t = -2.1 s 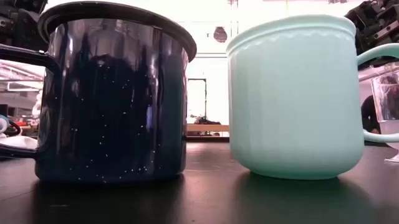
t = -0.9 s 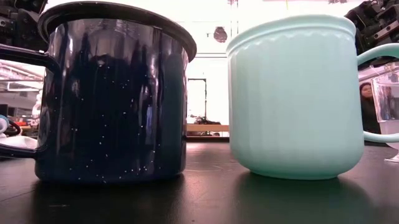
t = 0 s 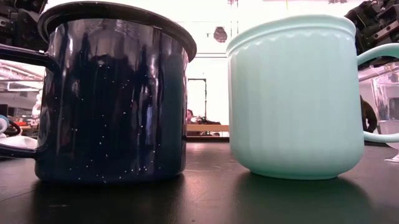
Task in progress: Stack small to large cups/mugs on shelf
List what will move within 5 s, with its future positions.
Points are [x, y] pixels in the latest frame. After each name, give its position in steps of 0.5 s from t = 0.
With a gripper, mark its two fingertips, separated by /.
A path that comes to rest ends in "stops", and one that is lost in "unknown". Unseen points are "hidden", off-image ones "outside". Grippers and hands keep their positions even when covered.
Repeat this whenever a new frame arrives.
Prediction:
left gripper: [100, 41]/[94, 40] [100, 41]/[94, 40] [100, 41]/[94, 40] [100, 41]/[94, 40] [99, 40]/[93, 39] [97, 39]/[91, 37] [96, 35]/[90, 34] [94, 27]/[87, 26] [92, 24]/[86, 21] stops

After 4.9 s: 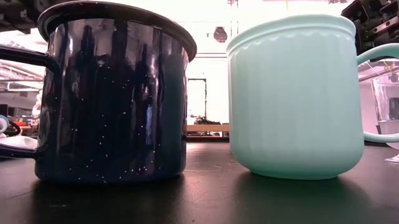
left gripper: [91, 24]/[86, 20] [92, 20]/[87, 16] outside outside [127, 7]/[117, 0] [134, 17]/[114, 8] [145, 34]/[117, 24] [146, 45]/[116, 35] [137, 52]/[113, 43] [128, 63]/[114, 59] [124, 63]/[117, 61]

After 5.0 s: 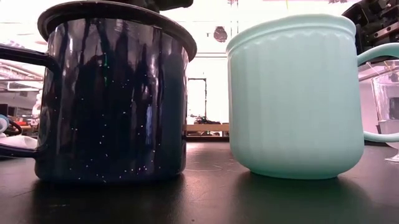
dark blue speckled enamel mug: [110, 95] [116, 90] [140, 55] [163, 31] [172, 38] [162, 49] [161, 68] [162, 89] [162, 94] [171, 95] [174, 100]
left gripper: [123, 63]/[117, 61] [127, 57]/[120, 55] [138, 33]/[133, 30] [153, 17]/[149, 15] [161, 30]/[157, 28] [151, 43]/[147, 42] [150, 62]/[146, 61] [153, 81]/[149, 80] [157, 87]/[153, 86] [163, 88]/[159, 86] [164, 91]/[164, 89]

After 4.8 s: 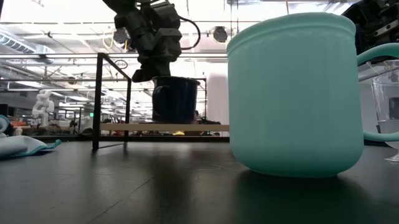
dark blue speckled enamel mug: [175, 100] [173, 101] [173, 101] [173, 101] [173, 101] [172, 101] [171, 101] [169, 102] stops
left gripper: [166, 91]/[163, 90] [161, 91]/[167, 88] [159, 74]/[164, 74] [160, 63]/[163, 64] [168, 77]/[171, 78] [171, 89]/[169, 89] [169, 93]/[166, 93] [167, 94]/[164, 94] [166, 96]/[162, 96] [162, 97]/[159, 97] [161, 97]/[158, 97]

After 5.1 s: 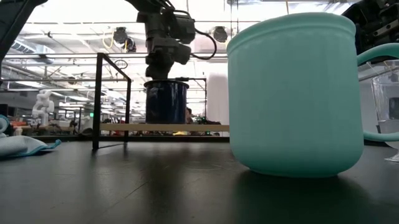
dark blue speckled enamel mug: [166, 102] [157, 102] stops
left gripper: [161, 96]/[158, 96] [154, 94]/[151, 94] [153, 93]/[150, 93] [150, 85]/[148, 84] [125, 42]/[140, 42] [107, 14]/[136, 11] [104, 36]/[134, 12] [92, 63]/[119, 35] [81, 70]/[108, 45] [79, 75]/[108, 50] [79, 78]/[107, 55]
right gripper: [300, 49]/[305, 47] [300, 49]/[305, 47] [300, 49]/[305, 47] [300, 49]/[305, 47] [300, 49]/[305, 47] [300, 49]/[305, 47] [300, 49]/[305, 47] [300, 47]/[305, 45] [298, 40]/[302, 36] [287, 27]/[291, 22] outside

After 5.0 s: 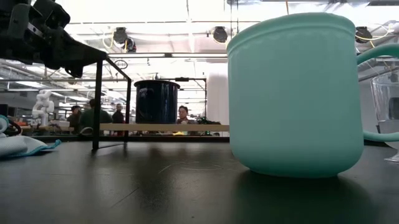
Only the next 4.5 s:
mint green mug: [300, 96] [300, 96] [300, 96] [300, 96] [300, 97] [297, 97] [296, 98] [295, 100] [312, 99] [306, 63]
left gripper: [79, 78]/[107, 55] [79, 78]/[107, 55] [79, 79]/[107, 56] [78, 81]/[107, 58] [78, 82]/[106, 60] [77, 82]/[106, 61] stops
right gripper: outside [276, 11]/[281, 0] [266, 31]/[278, 22] [262, 48]/[281, 41] [274, 58]/[291, 54] [286, 65]/[294, 62] [287, 67]/[294, 65] [288, 72]/[294, 70] [291, 75]/[297, 74] [283, 45]/[289, 43]

